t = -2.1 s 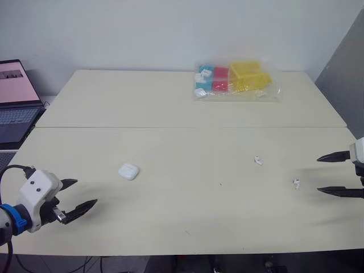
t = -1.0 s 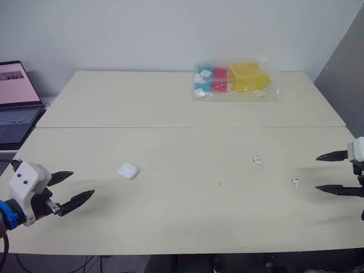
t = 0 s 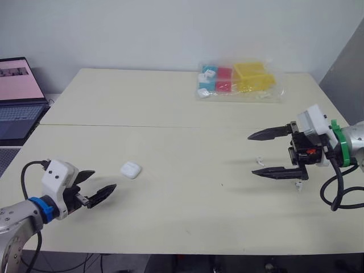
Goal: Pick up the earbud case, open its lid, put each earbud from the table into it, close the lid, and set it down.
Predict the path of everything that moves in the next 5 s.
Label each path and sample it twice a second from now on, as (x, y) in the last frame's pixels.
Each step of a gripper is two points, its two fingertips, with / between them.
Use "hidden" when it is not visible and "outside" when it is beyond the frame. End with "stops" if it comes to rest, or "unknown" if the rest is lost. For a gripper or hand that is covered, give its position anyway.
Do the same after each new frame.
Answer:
white earbud case: (129, 171) (129, 171) (129, 171) (136, 172) (156, 175) (203, 162) (209, 163) (211, 160) stops
left gripper: (96, 171)/(117, 184) (114, 165)/(133, 177) (121, 165)/(138, 176) (131, 165)/(146, 177) (152, 168)/(162, 183) (203, 151)/(207, 173) (211, 151)/(211, 174) (212, 148)/(212, 172) stops
right gripper: (247, 138)/(251, 172) (237, 147)/(242, 181) (237, 149)/(241, 183) (238, 151)/(242, 185) (242, 151)/(245, 184) (239, 156)/(232, 175) (219, 162)/(209, 171) (214, 164)/(204, 169) (211, 163)/(203, 167) stops

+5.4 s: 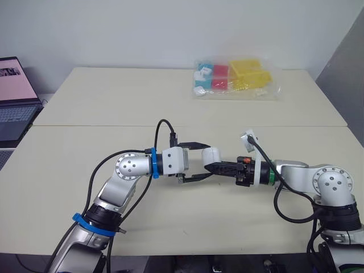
white earbud case: (211, 158) (221, 157) (241, 162) (231, 164) (227, 163) (225, 162) (226, 163) (224, 159) (222, 154) stops
left gripper: (211, 146)/(214, 173) (203, 147)/(207, 177) (198, 151)/(204, 178) (213, 152)/(221, 177) (217, 154)/(223, 173) (220, 156)/(225, 169) (219, 157)/(225, 168) (217, 155)/(223, 165) (217, 152)/(222, 160) stops
right gripper: (210, 163)/(204, 167) (221, 161)/(215, 166) (243, 159)/(239, 172) (234, 157)/(231, 172) (231, 157)/(229, 171) (229, 156)/(227, 170) (229, 156)/(229, 173) (235, 146)/(239, 170) (241, 129)/(244, 160) (227, 127)/(227, 158) (221, 126)/(220, 157)

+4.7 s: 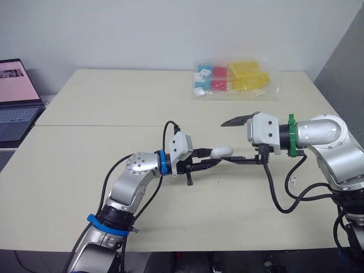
white earbud case: (222, 154) (220, 153) (222, 155) (214, 153) (216, 158) (223, 165) (223, 166) (222, 166) (220, 168) (218, 170) (217, 171)
white earbud: (296, 183) (296, 183) (296, 183) (296, 183) hidden hidden hidden hidden (278, 177) (280, 181) (284, 187)
left gripper: (217, 151)/(222, 160) (215, 152)/(220, 161) (216, 156)/(222, 165) (208, 155)/(214, 163) (210, 159)/(216, 169) (216, 166)/(222, 176) (216, 167)/(222, 177) (216, 167)/(222, 177) (213, 169)/(219, 179) (211, 171)/(217, 181) (210, 172)/(217, 182)
right gripper: (221, 126)/(220, 158) (221, 125)/(221, 156) (225, 122)/(222, 154) (271, 126)/(259, 150) (292, 148)/(280, 161) (295, 175)/(288, 177) (292, 175)/(284, 177) (296, 177)/(292, 180) (282, 174)/(279, 180) (277, 178)/(277, 185) (278, 182)/(281, 192)

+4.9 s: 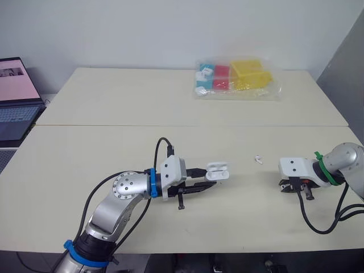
white earbud case: (217, 171) (217, 171) (222, 172) (225, 172) (225, 171) (224, 168) (222, 160) (219, 144) (217, 137) stops
white earbud: (284, 187) (286, 188) (286, 188) (286, 188) (288, 183) (292, 174) (277, 154) (240, 130) (224, 130) (223, 131) (223, 133)
left gripper: (210, 172)/(217, 182) (210, 172)/(217, 182) (214, 173)/(221, 183) (218, 173)/(224, 183) (218, 171)/(225, 181) (218, 169)/(224, 179) (216, 162)/(223, 171) (214, 147)/(221, 154) (212, 141)/(219, 147) stops
right gripper: (279, 184)/(281, 191) (278, 173)/(282, 197) (284, 173)/(287, 196) (284, 177)/(286, 199) (284, 175)/(286, 192) (287, 169)/(288, 180) (272, 150)/(271, 158) (237, 126)/(234, 133) (224, 124)/(219, 131) (226, 124)/(219, 133) (231, 123)/(220, 137)

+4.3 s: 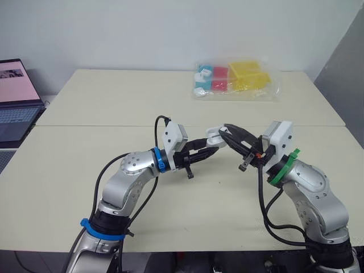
white earbud case: (217, 137) (216, 136) (216, 136) (216, 140) (216, 148) (217, 151) (217, 152) (216, 153) (216, 154) stops
white earbud: (224, 130) (223, 132) (222, 134) (221, 140) (222, 149) (224, 152) (223, 153) (223, 153) (222, 155) stops
white earbud: hidden hidden hidden hidden (257, 160) hidden hidden hidden (274, 184) (278, 183) (279, 184)
left gripper: (212, 141)/(219, 147) (211, 141)/(219, 147) (211, 140)/(219, 147) (211, 144)/(218, 151) (211, 151)/(217, 158) (211, 153)/(218, 161) (211, 154)/(218, 162) (211, 154)/(218, 162) (210, 156)/(217, 164) stops
right gripper: (224, 125)/(218, 131) (229, 123)/(219, 135) (234, 122)/(220, 140) (249, 125)/(233, 145) (265, 135)/(252, 151) (260, 144)/(251, 159) (258, 150)/(250, 162) (260, 160)/(256, 166) (272, 180)/(272, 188) (275, 179)/(276, 187) (278, 173)/(278, 187)

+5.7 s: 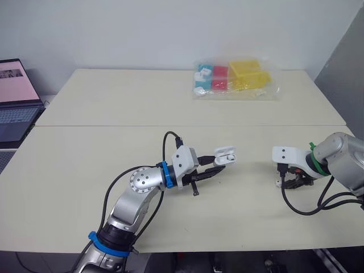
white earbud case: (225, 156) (225, 156) (225, 156) (225, 156) (221, 139) (218, 133) (215, 127) stops
white earbud: (231, 157) (231, 157) (231, 157) (231, 157) (227, 139) hidden hidden hidden hidden hidden (220, 127)
white earbud: (279, 184) (279, 184) (279, 184) hidden (265, 135) (236, 127) (207, 118) (214, 121) (209, 123) (210, 126) (211, 128)
left gripper: (219, 158)/(226, 166) (219, 158)/(226, 165) (219, 158)/(226, 165) (219, 158)/(226, 165) (216, 143)/(224, 149) (214, 137)/(221, 143) (211, 131)/(219, 137) stops
right gripper: (278, 173)/(280, 187) (276, 175)/(280, 188) (274, 177)/(278, 186) (274, 177)/(276, 183) (262, 132)/(260, 139) (234, 122)/(231, 130) (206, 112)/(201, 121) (214, 116)/(209, 123) (209, 118)/(204, 126) (210, 121)/(206, 129) (216, 118)/(203, 137)

